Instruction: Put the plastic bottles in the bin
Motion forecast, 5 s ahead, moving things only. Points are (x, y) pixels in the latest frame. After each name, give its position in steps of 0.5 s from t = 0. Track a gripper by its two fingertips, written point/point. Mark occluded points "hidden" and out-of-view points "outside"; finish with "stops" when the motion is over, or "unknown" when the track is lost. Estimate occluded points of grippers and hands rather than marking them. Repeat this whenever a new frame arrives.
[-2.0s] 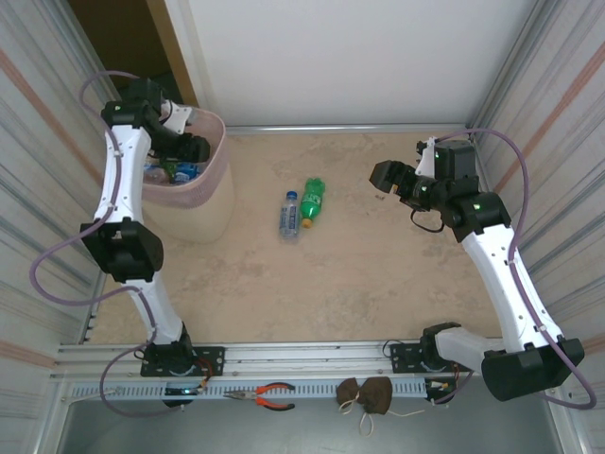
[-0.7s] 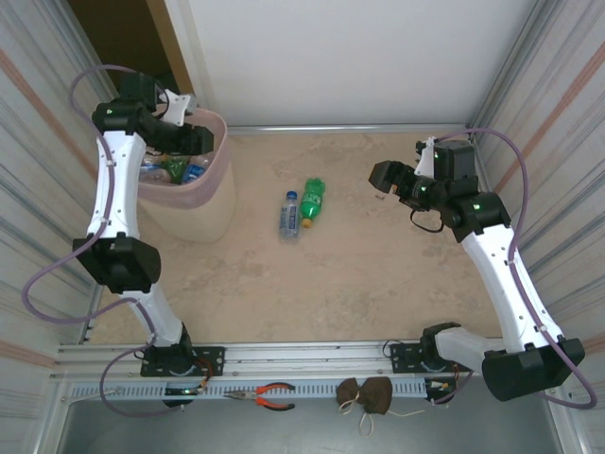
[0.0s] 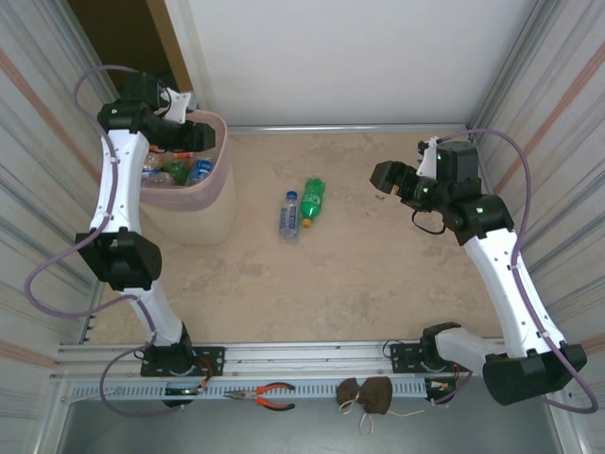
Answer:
clear bottle with blue cap: (289, 217) (289, 217) (289, 217) (289, 217) (289, 217) (289, 217) (287, 206) (280, 172) (259, 155) (226, 156) (193, 157)
robot's left gripper: (200, 143)/(215, 142) (196, 130)/(213, 130) (261, 148)/(279, 154) (278, 183)/(300, 189) (279, 206)/(302, 210) (281, 216)/(298, 218) (281, 210)/(295, 212) (276, 167)/(290, 170) (249, 146)/(263, 150) (184, 124)/(199, 127) (173, 151)/(187, 153)

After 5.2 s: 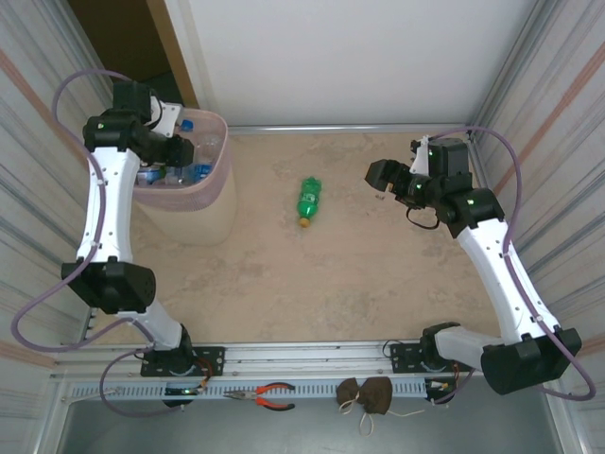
robot's left gripper: (176, 155)/(189, 156) (180, 155)/(195, 157) (176, 153)/(192, 154) (171, 157)/(197, 159) (179, 147)/(193, 148) (190, 156)/(199, 156) (203, 129)/(216, 131) (282, 138)/(296, 145) (303, 177)/(328, 187) (298, 192)/(323, 199) (302, 203)/(319, 207)
robot's right gripper: (368, 174)/(389, 185) (366, 174)/(387, 185) (366, 175)/(387, 185) (365, 175)/(386, 185) (367, 175)/(388, 186) (367, 175)/(388, 186) (370, 177)/(391, 187) (374, 180)/(395, 191) (380, 181)/(402, 192) (384, 181)/(407, 193) (385, 182)/(408, 194)

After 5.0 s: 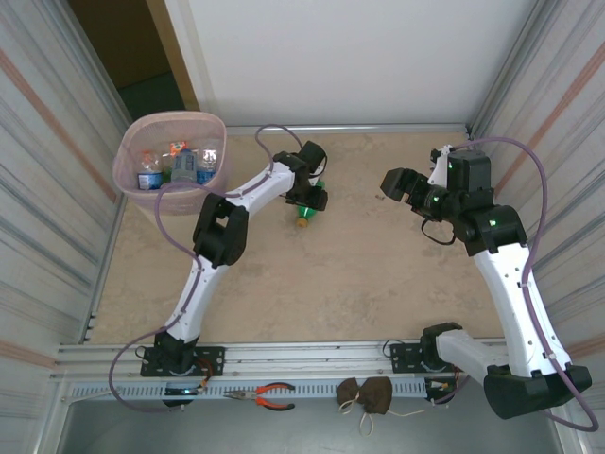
green bottle with orange cap: (309, 201) (305, 168) (281, 132) (185, 104) (156, 131) (175, 131) (181, 132) stops
robot's left gripper: (302, 203)/(319, 207) (304, 180)/(320, 184) (285, 130)/(305, 132) (166, 114)/(184, 99) (151, 143)/(153, 120) (179, 144)/(177, 122) (173, 139)/(168, 106) (156, 131)/(160, 98) (173, 171)/(200, 164) (192, 245)/(220, 238) (177, 251)/(207, 243)
robot's right gripper: (385, 182)/(408, 194) (386, 181)/(409, 193) (385, 182)/(407, 194) (382, 178)/(404, 190) (377, 180)/(398, 192) (377, 182)/(398, 194) (378, 182)/(399, 193) (380, 183)/(401, 194) (386, 183)/(408, 195) (398, 204)/(431, 211) (407, 221)/(442, 225)

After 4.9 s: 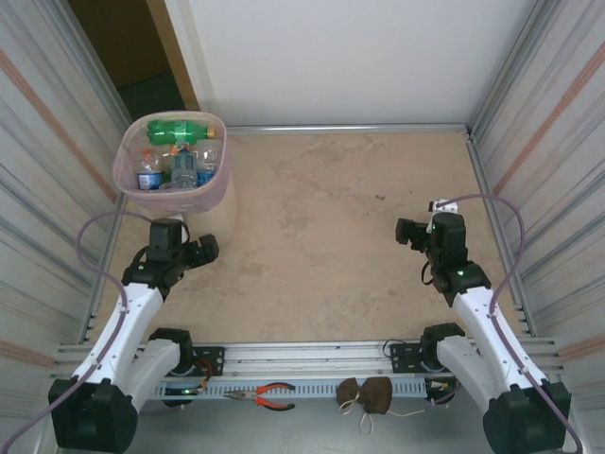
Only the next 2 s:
clear bottle with blue cap: (184, 167) (189, 155) (191, 149) (193, 143) (195, 139)
green bottle with orange cap: (180, 132) (181, 121) (184, 116) (187, 111) (189, 108)
cream bin with pink liner: (176, 177) (179, 166) (182, 161) (184, 156) (186, 153)
clear bottle with orange label: (179, 152) (180, 143) (183, 138) (185, 133) (187, 130)
robot's left gripper: (181, 253)/(211, 244) (175, 231)/(206, 229) (183, 216)/(213, 217) (190, 213)/(220, 217) (190, 213)/(220, 217)
robot's right gripper: (406, 221)/(441, 225) (408, 219)/(442, 223) (403, 218)/(434, 221) (403, 210)/(434, 213) (403, 210)/(434, 213)

